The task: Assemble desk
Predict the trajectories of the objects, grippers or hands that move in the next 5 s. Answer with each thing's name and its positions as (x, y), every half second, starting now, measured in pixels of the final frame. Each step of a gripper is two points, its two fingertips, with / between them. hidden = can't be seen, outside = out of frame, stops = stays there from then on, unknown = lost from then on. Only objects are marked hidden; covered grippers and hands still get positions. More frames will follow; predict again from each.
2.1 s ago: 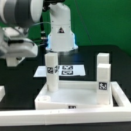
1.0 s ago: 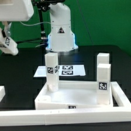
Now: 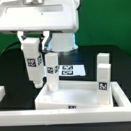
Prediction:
white tagged desk leg: (34, 62) (33, 63) (38, 66) (43, 73) (42, 78) (42, 81) stops
white desk top with attached legs: (75, 95) (75, 95) (75, 95) (75, 95) (75, 95) (74, 95) (72, 94) stops
gripper: (27, 51)/(39, 51) (25, 50)/(36, 51) (35, 56)/(46, 55) (37, 63)/(48, 63) (36, 68)/(47, 69) (37, 72)/(48, 73) (37, 72)/(48, 73) (31, 72)/(54, 74) (30, 72)/(55, 74) (25, 67)/(49, 67) (31, 75)/(55, 74)

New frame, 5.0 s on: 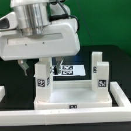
white tagged desk leg: (43, 82) (43, 82) (44, 82) (47, 83) (51, 84) (51, 84) (51, 84) (50, 84) (50, 85) (51, 85) (51, 86)
white desk top with attached legs: (72, 94) (73, 94) (74, 94) (75, 94) (77, 94) (77, 94) (77, 94) (77, 94) stops
gripper: (31, 75)/(55, 74) (33, 77)/(47, 77) (37, 77)/(45, 78) (48, 76)/(48, 80) (49, 76)/(52, 82) (43, 77)/(61, 79) (37, 78)/(62, 76) (44, 77)/(54, 77) (48, 75)/(51, 79) (50, 76)/(50, 80) (46, 77)/(59, 82)

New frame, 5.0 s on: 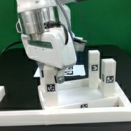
white tagged desk leg: (51, 86) (50, 86) (50, 86) (52, 86) (52, 86) (50, 86) (51, 86) (51, 86) (50, 87) (48, 87) (49, 87)
white desk top with attached legs: (76, 94) (76, 94) (76, 94) (76, 94) (77, 94) (79, 96) (79, 96) (79, 96) (79, 96) (80, 98) (80, 97)
gripper: (46, 77)/(59, 82) (38, 80)/(62, 79) (44, 80)/(54, 80) (48, 78)/(54, 81) (54, 79)/(52, 83) (52, 77)/(53, 85) (45, 79)/(60, 85) (37, 82)/(62, 81) (40, 82)/(57, 82) (44, 81)/(54, 83) (51, 81)/(54, 85)

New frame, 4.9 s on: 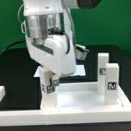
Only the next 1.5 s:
gripper: (49, 81)/(54, 85) (55, 82)/(52, 86) (56, 81)/(51, 86) (60, 76)/(53, 84)

